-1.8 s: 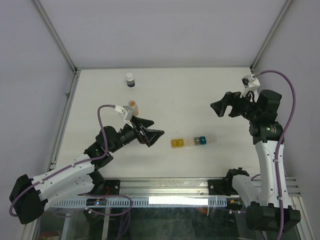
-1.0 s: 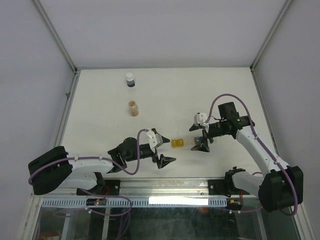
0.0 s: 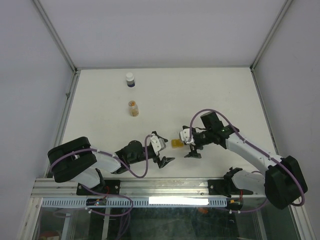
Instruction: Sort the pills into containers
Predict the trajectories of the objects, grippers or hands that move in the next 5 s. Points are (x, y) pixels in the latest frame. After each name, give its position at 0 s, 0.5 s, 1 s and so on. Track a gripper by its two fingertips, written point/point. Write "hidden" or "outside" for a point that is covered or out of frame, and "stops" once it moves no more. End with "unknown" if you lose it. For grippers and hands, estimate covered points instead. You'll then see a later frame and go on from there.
multicoloured pill organizer: (194, 142) (194, 142) (194, 142) (194, 142) (193, 141) (189, 144) (188, 145) (188, 145) (186, 145) (183, 146) (182, 147)
robot's left gripper: (168, 141)/(175, 158) (165, 143)/(172, 159) (164, 143)/(171, 159) (163, 143)/(170, 159) (160, 136)/(170, 144) (168, 138)/(177, 138) (174, 134)/(180, 132) (178, 133)/(181, 132) (178, 133)/(180, 132) (175, 134)/(177, 134) (175, 134)/(177, 134)
robot's right gripper: (184, 157)/(180, 139) (177, 155)/(175, 140) (174, 151)/(173, 139) (173, 147)/(173, 140) (171, 132)/(174, 127) (170, 128)/(175, 125) (170, 127)/(175, 124) (172, 125)/(177, 123) (173, 124)/(177, 122) (173, 123)/(179, 121) (178, 121)/(182, 120)

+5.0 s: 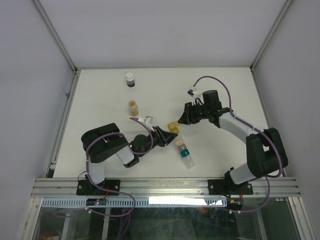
multicoloured pill organizer: (182, 148) (179, 146) (181, 140) (182, 137) (181, 137) (180, 136) (179, 136) (175, 137) (175, 134) stops
robot's left gripper: (175, 134)/(177, 134) (172, 134)/(174, 134) (176, 125)/(177, 125) (176, 121)/(178, 122) (177, 120)/(178, 121) (177, 120)/(178, 120) (176, 121)/(177, 121) (168, 123)/(169, 122) (164, 124)/(166, 122) (160, 129)/(165, 124) (153, 130)/(159, 126)
robot's right gripper: (179, 121)/(182, 120) (184, 120)/(188, 117) (184, 132)/(185, 126) (180, 134)/(180, 128) (177, 132)/(178, 129) (177, 131)/(177, 130) (180, 131)/(182, 126) (187, 133)/(190, 121) (185, 139)/(188, 128) (185, 140)/(188, 131) (182, 134)/(185, 130)

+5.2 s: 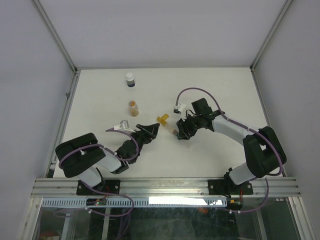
multicoloured pill organizer: (174, 131) (174, 131) (173, 132) (173, 132) (173, 132) (173, 132) (174, 132) (175, 130) (176, 128) (178, 128) (187, 129)
robot's left gripper: (152, 127)/(158, 124) (148, 130)/(156, 127) (145, 130)/(152, 127) (143, 133)/(151, 132) (146, 127)/(153, 126) (152, 127)/(157, 126) (151, 125)/(156, 125) (152, 121)/(158, 121) (153, 122)/(159, 122) (155, 123)/(160, 123) (166, 127)/(171, 127)
robot's right gripper: (178, 138)/(182, 133) (177, 137)/(179, 133) (176, 142)/(177, 139) (179, 133)/(181, 129) (180, 133)/(180, 132) (179, 133)/(179, 133) (179, 133)/(179, 133) (180, 136)/(181, 136) (182, 132)/(184, 129) (184, 128)/(186, 125) (186, 127)/(187, 124)

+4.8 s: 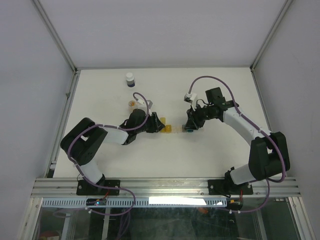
multicoloured pill organizer: (182, 129) (198, 130) stops
clear pill bottle with orange cap: (134, 109) (134, 109) (134, 109) (134, 109) (134, 109) (132, 109) (132, 110) (131, 110) (153, 121) (175, 132) (181, 127)
robot's left gripper: (160, 126)/(164, 126) (175, 129)/(181, 130) (157, 107)/(168, 109) (133, 97)/(149, 97) (125, 101)/(138, 100) (127, 105)/(135, 104) (125, 105)/(135, 104) (127, 105)/(134, 104) (138, 106)/(144, 105) (169, 123)/(172, 125) (175, 120)/(179, 121)
robot's right gripper: (185, 128)/(186, 125) (189, 125)/(191, 122) (191, 123)/(193, 120) (190, 127)/(193, 119) (190, 127)/(192, 120) (189, 128)/(192, 121) (189, 129)/(192, 122) (189, 129)/(192, 122) (188, 133)/(190, 122) (185, 135)/(184, 117) (177, 138)/(178, 122)

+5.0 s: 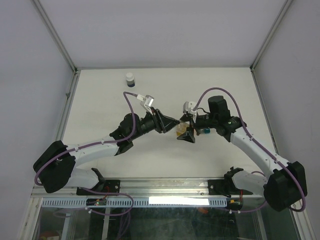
robot's left gripper: (175, 120)/(179, 121) (176, 120)/(179, 121) (165, 118)/(173, 126) (169, 122)/(173, 140) (177, 126)/(178, 137) (178, 126)/(179, 137) (178, 127)/(179, 134) (176, 126)/(178, 128) (164, 126)/(169, 132) (166, 120)/(172, 137) (173, 124)/(176, 136)
robot's right gripper: (177, 138)/(178, 122) (175, 133)/(177, 123) (176, 136)/(177, 127) (178, 140)/(177, 131) stops

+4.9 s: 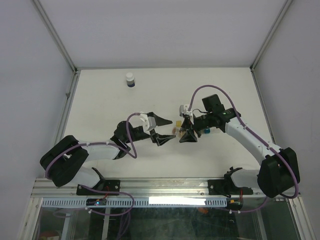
clear pill bottle with orange cap: (181, 132) (181, 132) (181, 132) (181, 133) (180, 129) (181, 127) (181, 127) (182, 126) (184, 124) (183, 125) (181, 127)
robot's left gripper: (172, 122)/(176, 135) (176, 129)/(177, 135) (176, 132)/(179, 134) (169, 128)/(177, 135) (164, 125)/(170, 137) (172, 121)/(177, 128) (176, 121)/(180, 126) (178, 120)/(180, 124) (177, 117)/(180, 115) (171, 121)/(180, 117) (163, 120)/(170, 129)
robot's right gripper: (179, 141)/(179, 132) (179, 141)/(179, 132) (180, 141)/(179, 133) (180, 141)/(179, 133) (179, 136)/(178, 128) (178, 135)/(178, 126) (178, 135)/(177, 126) (178, 135)/(178, 127) (178, 130)/(181, 123) (177, 131)/(179, 125) (178, 135)/(178, 127)

